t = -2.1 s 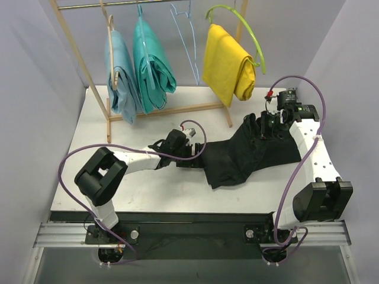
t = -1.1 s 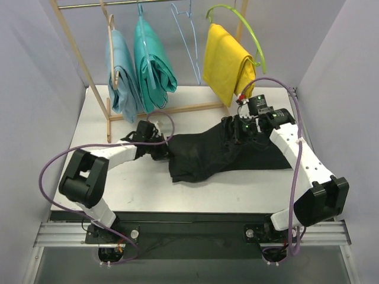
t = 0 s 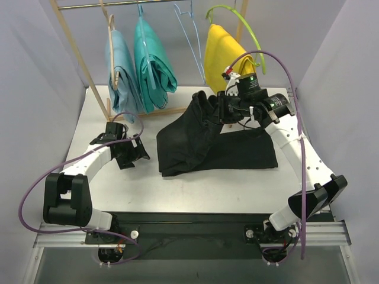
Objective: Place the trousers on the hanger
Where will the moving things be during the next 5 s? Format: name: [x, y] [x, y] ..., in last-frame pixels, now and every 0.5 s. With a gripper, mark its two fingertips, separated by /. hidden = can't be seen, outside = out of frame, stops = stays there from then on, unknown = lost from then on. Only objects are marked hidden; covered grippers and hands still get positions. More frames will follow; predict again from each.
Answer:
black trousers: [210, 141] [218, 142] [223, 146] [225, 148] stops
left gripper: [150, 159]/[140, 138] [165, 154]/[158, 131] [170, 152]/[166, 130] [175, 150]/[172, 130] [178, 148]/[174, 127] [176, 148]/[172, 126] [164, 151]/[159, 129] [137, 146]/[126, 124] [138, 152]/[127, 130] [139, 152]/[129, 130] [141, 151]/[131, 129]
right gripper: [210, 120]/[210, 115] [229, 123]/[229, 119] [238, 128]/[238, 124] [248, 133]/[248, 128] [260, 140]/[263, 138] [262, 140]/[275, 149] [250, 147]/[266, 156] [229, 130]/[246, 139] [195, 94]/[210, 94] [193, 80]/[202, 79] [195, 67]/[198, 67]

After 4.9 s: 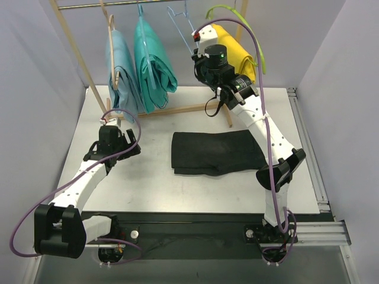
black trousers: [225, 151] [225, 151] [225, 151] [225, 151] [225, 151] [225, 151] [222, 149] [215, 144] [221, 145] [224, 150] [226, 151]
light blue wire hanger: [186, 34] [193, 23] [201, 35] [209, 60] [213, 100] [210, 131] [209, 134] [213, 126] [223, 123] [221, 131] [221, 146]
left gripper: [140, 151]/[131, 130] [143, 150]/[134, 128] [155, 149]/[149, 127] [168, 151]/[163, 130] [175, 154]/[172, 134] [177, 153]/[177, 135] [175, 140]/[174, 135] [192, 123]/[191, 119] [210, 130]/[208, 125] [216, 139]/[215, 134] [215, 145]/[215, 140]
right gripper: [195, 69]/[198, 69] [198, 59]/[201, 59] [208, 75]/[211, 75] [219, 103]/[222, 103] [225, 140]/[228, 139] [217, 157]/[220, 156] [214, 156]/[217, 155] [216, 148]/[219, 147] [221, 143]/[224, 142] [222, 154]/[225, 153] [221, 165]/[224, 164]

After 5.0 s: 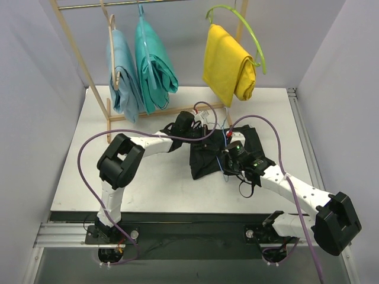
black trousers: [226, 151] [226, 151] [226, 151] [226, 151] [226, 151] [225, 151] [224, 151] [224, 151] [223, 151] [224, 149] [228, 141]
light blue wire hanger: [221, 146] [221, 146] [221, 146] [219, 147] [216, 149] [210, 149] [204, 149] [204, 151] [203, 152] [201, 151] [199, 143]
left gripper: [216, 145]/[215, 140] [213, 147]/[213, 127] [209, 139]/[206, 118] [214, 139]/[210, 118] [213, 141]/[210, 126] [213, 142]/[211, 135] [212, 144]/[209, 140] [211, 145]/[208, 142] [208, 147]/[206, 143] [203, 145]/[202, 141] [199, 141]/[198, 137]
right gripper: [221, 165]/[224, 164] [221, 165]/[224, 164] [221, 165]/[224, 164] [219, 167]/[222, 166] [216, 168]/[219, 167] [219, 166]/[222, 154] [218, 153]/[230, 152] [214, 149]/[229, 160] [210, 148]/[224, 162] [211, 142]/[223, 154] [218, 125]/[223, 131]

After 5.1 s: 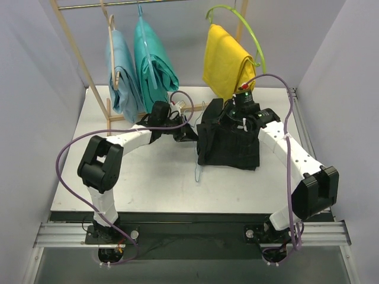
black trousers: [229, 139] [230, 138] [233, 139] [234, 144] [234, 143] [235, 142] [235, 141] [233, 138] [226, 139] [220, 136] [217, 121]
light blue wire hanger: [198, 141] [199, 138] [200, 138] [205, 141] [205, 140] [206, 138] [209, 134] [216, 129] [218, 128] [219, 121] [222, 100]
left gripper: [198, 140]/[197, 136] [200, 136]/[198, 133] [201, 134]/[199, 131] [209, 137]/[207, 134] [209, 137]/[208, 134] [212, 134]/[210, 131] [218, 128]/[216, 125] [222, 121]/[221, 118] [220, 116]/[210, 103] [208, 116]/[191, 95] [187, 128]/[173, 105]
right gripper: [220, 121]/[223, 124] [230, 122]/[233, 125] [247, 128]/[252, 132] [254, 133]/[266, 143] [237, 138]/[252, 146] [242, 143]/[257, 151] [236, 144]/[252, 152] [215, 148]/[231, 152] [213, 147]/[223, 150] [218, 139]/[221, 141] [221, 118]/[224, 121]

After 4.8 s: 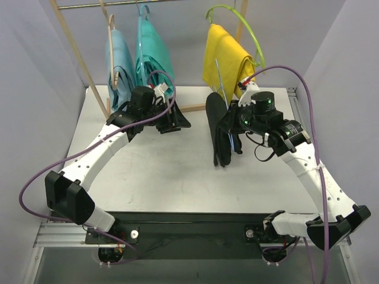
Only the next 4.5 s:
black trousers: [223, 127] [205, 107] [203, 70] [200, 64] [198, 59] [196, 61] [196, 70] [196, 72] [196, 70] [196, 69]
light blue wire hanger: [224, 107] [216, 85] [214, 52] [209, 45] [204, 39] [200, 40] [202, 39] stops
left gripper: [191, 126]/[175, 104] [178, 133]/[169, 109] [166, 145]/[161, 120] [164, 146]/[160, 120] [163, 146]/[159, 120] [161, 146]/[157, 120] [157, 146]/[154, 121] [153, 146]/[148, 121] [148, 144]/[142, 120] [144, 143]/[137, 119]
right gripper: [223, 125]/[226, 128] [216, 103]/[219, 105] [211, 67]/[214, 70] [205, 58]/[208, 62] [198, 50]/[202, 54] [193, 51]/[204, 60] [201, 61]/[214, 76] [220, 90]/[237, 106] [241, 123]/[261, 135] [256, 147]/[278, 157]

